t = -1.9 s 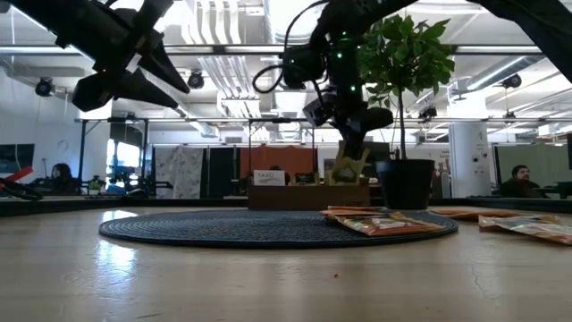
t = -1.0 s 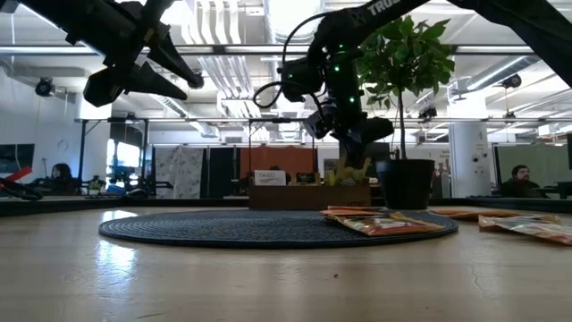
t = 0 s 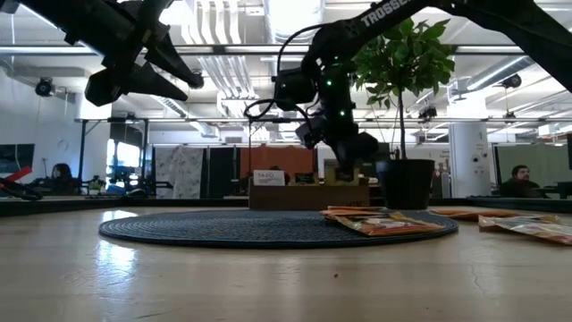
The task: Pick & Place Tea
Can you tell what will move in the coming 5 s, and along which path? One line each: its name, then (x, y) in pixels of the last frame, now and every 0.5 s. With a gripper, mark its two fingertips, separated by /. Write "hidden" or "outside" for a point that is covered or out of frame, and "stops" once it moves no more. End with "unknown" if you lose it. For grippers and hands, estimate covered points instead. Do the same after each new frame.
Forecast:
orange and red tea packet: (386, 224) (386, 224) (386, 224) (386, 224) (386, 224) (386, 224) (386, 224) (392, 224) (408, 224) (377, 223) (367, 221)
plain orange tea packet: (352, 211) (352, 211) (352, 211) (352, 211) (352, 211) (352, 211) (352, 211) (353, 211) (354, 211) (337, 210) hidden
round dark woven placemat: (278, 228) (278, 228) (278, 228) (278, 228) (278, 228) (278, 228) (278, 228) (281, 228) (291, 229) (269, 227) (260, 226)
robot's left gripper: (187, 96)/(197, 83) (187, 96)/(197, 83) (187, 96)/(197, 83) (191, 91)/(201, 77) (242, 113)/(251, 93) (296, 150)/(307, 131) (296, 156)/(307, 133) (375, 172)/(388, 142) (397, 237)/(420, 215) (357, 184)/(379, 166) (350, 200)/(372, 184)
robot's right gripper: (348, 173)/(344, 170) (334, 146)/(332, 139) (357, 113)/(358, 114) (371, 119)/(364, 122) (430, 164)/(423, 172) (408, 173)/(407, 181) (426, 190)/(425, 198) (411, 192)/(411, 200) (422, 203)/(425, 210) (406, 186)/(408, 194) (382, 180)/(385, 188)

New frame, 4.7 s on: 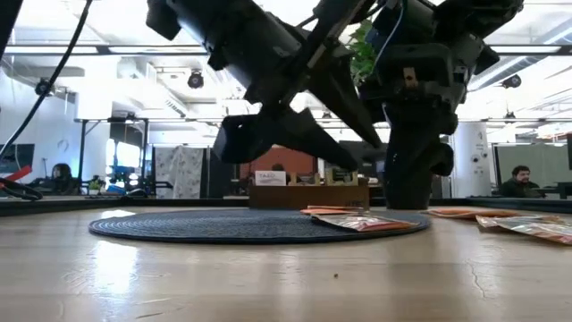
orange and red tea packet: (363, 222) (371, 220) (379, 218) (377, 217) (376, 216) (376, 216) (376, 216) (371, 214) (365, 184) (327, 115) (312, 147)
robot's left gripper: (354, 159)/(375, 140) (354, 221)/(377, 206) (349, 233)/(372, 220) (348, 233)/(370, 220) (350, 231)/(372, 219) (350, 233)/(372, 220) (349, 233)/(371, 221) (346, 219)/(367, 208) (333, 153)/(352, 141) (255, 58)/(269, 45) (215, 59)/(227, 46)
robot's right gripper: (389, 181)/(392, 189) (384, 185)/(387, 193) (376, 195)/(379, 203) (362, 186)/(369, 200) (371, 196)/(379, 209) (357, 203)/(368, 216) (360, 206)/(368, 217) (365, 209)/(366, 209) (365, 162)/(365, 162) (332, 103)/(332, 103) (306, 145)/(306, 145)

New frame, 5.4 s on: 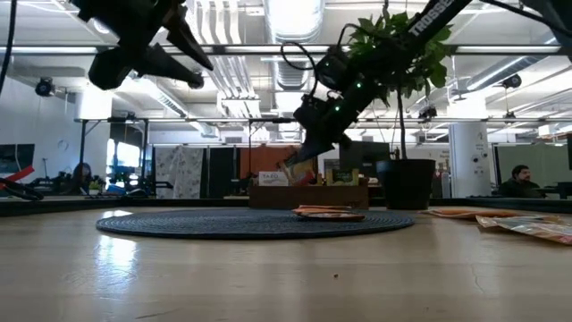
orange and red tea packet: (300, 170) (304, 180) (310, 186) stops
orange and red tea packet: (331, 216) (331, 216) (331, 216) (331, 216) (331, 216) (331, 216) (333, 215) (336, 214) (335, 210) (331, 197) (337, 214)
plain orange tea packet: (320, 209) (320, 209) (320, 209) (320, 209) (320, 209) (320, 209) (321, 209) (323, 209) (320, 205) (316, 194) (320, 208)
robot's left gripper: (201, 78)/(212, 66) (189, 88)/(200, 76) (189, 88)/(199, 76) (189, 88)/(199, 76) (213, 123)/(222, 107) (286, 172)/(298, 156) (300, 189)/(313, 180) (299, 224)/(312, 217) stops
robot's right gripper: (297, 159)/(297, 159) (303, 169)/(303, 169) (307, 190)/(311, 190) (303, 157)/(309, 156) (339, 159)/(339, 167) (382, 203)/(383, 208) (372, 182)/(376, 188) (361, 193)/(370, 202) (353, 205)/(366, 218) (334, 185)/(347, 201) (339, 180)/(351, 196)

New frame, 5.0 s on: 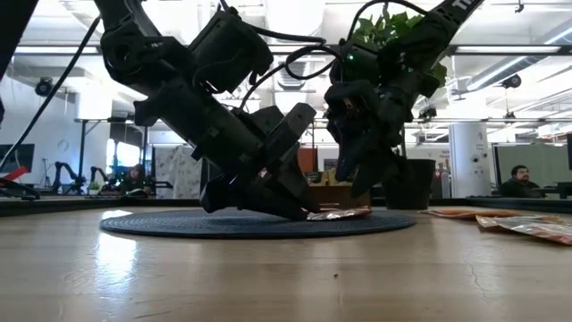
orange and red tea packet: (337, 214) (337, 214) (338, 212) (341, 213) (339, 211) (332, 179) (331, 145) (333, 123) (335, 110) (337, 109) (343, 96)
plain orange tea packet: (320, 208) (320, 208) (320, 208) (320, 208) (313, 208) (308, 208) stops
robot's left gripper: (299, 226)/(313, 218) (299, 226)/(313, 218) (301, 225)/(314, 217) (301, 225)/(314, 217) (305, 218)/(318, 209) (301, 138)/(312, 126) (267, 118)/(277, 107) (286, 98)/(293, 86) (295, 77)/(303, 63) (304, 61)/(312, 43) (298, 75)/(306, 53)
robot's right gripper: (339, 180)/(351, 196) (362, 197)/(374, 209) (354, 203)/(367, 216) (351, 194)/(363, 210) (359, 208)/(360, 209) (355, 174)/(355, 174) (350, 133)/(350, 133) (351, 103)/(351, 103) (357, 103)/(357, 103) (357, 103)/(357, 103) (365, 90)/(365, 91)

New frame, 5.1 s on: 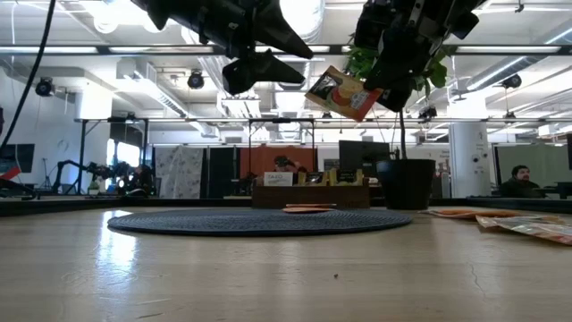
orange and red tea packet: (344, 93) (342, 90) (341, 83) (338, 86) (324, 109) (303, 117) (303, 115) (306, 117) (306, 113) (305, 106) (301, 133)
robot's left gripper: (301, 77)/(309, 55) (318, 95)/(327, 71) (320, 105)/(326, 90) (325, 95)/(325, 95) (309, 116)/(309, 116) (285, 123)/(285, 123) (286, 117)/(286, 117) (285, 115)/(285, 115) (267, 107)/(271, 104) (222, 106)/(228, 99) (194, 90)/(198, 81)
robot's right gripper: (366, 89)/(366, 89) (365, 87)/(365, 87) (359, 79)/(359, 79) (358, 81)/(358, 82) (356, 89)/(354, 102) (319, 84)/(316, 98) (301, 89)/(298, 101) (300, 103)/(300, 104) (305, 111)/(305, 111) (305, 97)/(305, 97) (299, 125)/(299, 125)

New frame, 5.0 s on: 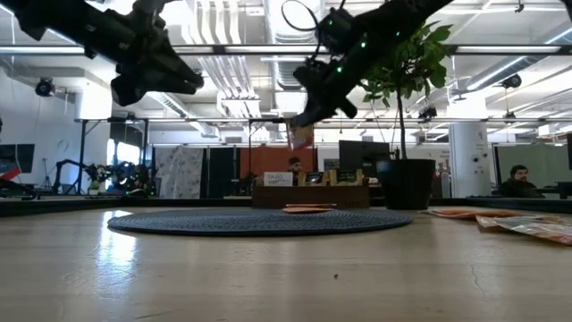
orange and red tea packet: (301, 133) (304, 168) (307, 172) (310, 180) (312, 185) stops
robot's left gripper: (194, 90)/(198, 81) (191, 95)/(195, 86) (190, 97)/(195, 89) (190, 97)/(195, 89) (189, 99)/(194, 91) (189, 99)/(195, 91) (191, 108)/(197, 100) (213, 138)/(218, 133) (232, 148)/(236, 142) (238, 146)/(240, 138) (274, 153)/(279, 148)
robot's right gripper: (299, 125)/(299, 125) (301, 161)/(301, 161) (305, 165)/(305, 165) (306, 169)/(306, 169) (309, 177)/(309, 177) (311, 175)/(315, 174) (291, 139)/(293, 141) (330, 146)/(330, 151) (413, 174)/(414, 175) (550, 157)/(551, 164) (389, 172)/(399, 178)

